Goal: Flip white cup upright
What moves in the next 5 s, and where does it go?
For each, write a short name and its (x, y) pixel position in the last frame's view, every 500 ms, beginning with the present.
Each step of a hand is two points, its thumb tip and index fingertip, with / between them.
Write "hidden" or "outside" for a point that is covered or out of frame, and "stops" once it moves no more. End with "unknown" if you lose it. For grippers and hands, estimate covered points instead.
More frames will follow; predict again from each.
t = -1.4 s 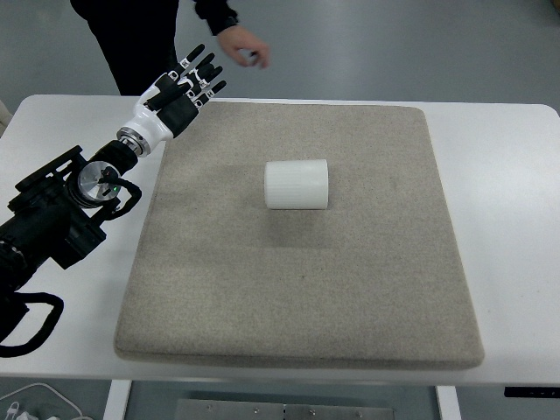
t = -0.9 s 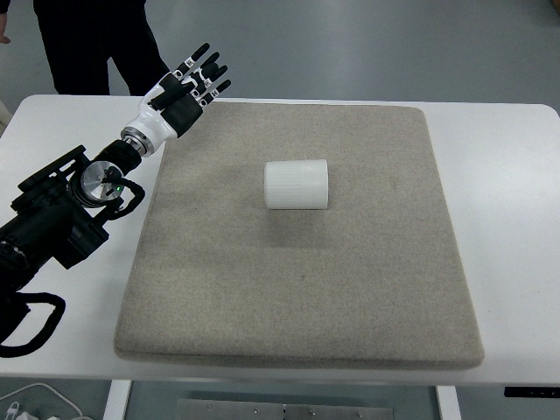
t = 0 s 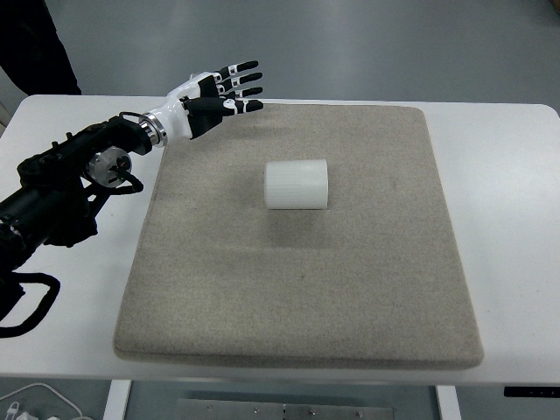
white cup: (297, 185) (297, 185) (297, 185) (297, 185) (297, 185) (294, 186) (293, 184) (295, 165) (292, 124) (273, 89) (251, 80)
black and white robot hand: (262, 105)/(257, 64) (278, 143)/(295, 84) (270, 177)/(307, 122) (284, 189)/(319, 139) (297, 202)/(331, 155) (298, 215)/(332, 170) (299, 211)/(330, 167) (306, 191)/(331, 145) (305, 147)/(325, 96) (287, 106)/(297, 53) (264, 89)/(264, 36)

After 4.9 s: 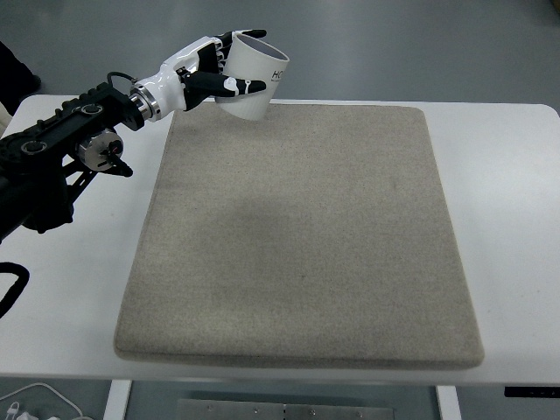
white cup: (251, 76) (250, 96) (251, 115) (259, 133) (264, 147) (273, 152) (269, 150) (266, 153) (261, 155) (258, 157) (257, 158)
black and white robot hand: (264, 86)/(265, 33) (262, 105)/(259, 49) (262, 124)/(257, 67) (269, 146)/(266, 89) (275, 159)/(271, 103) (286, 163)/(280, 109) (284, 158)/(276, 104) (284, 154)/(275, 97) (284, 148)/(273, 89) (265, 117)/(248, 66) (244, 84)/(219, 42)

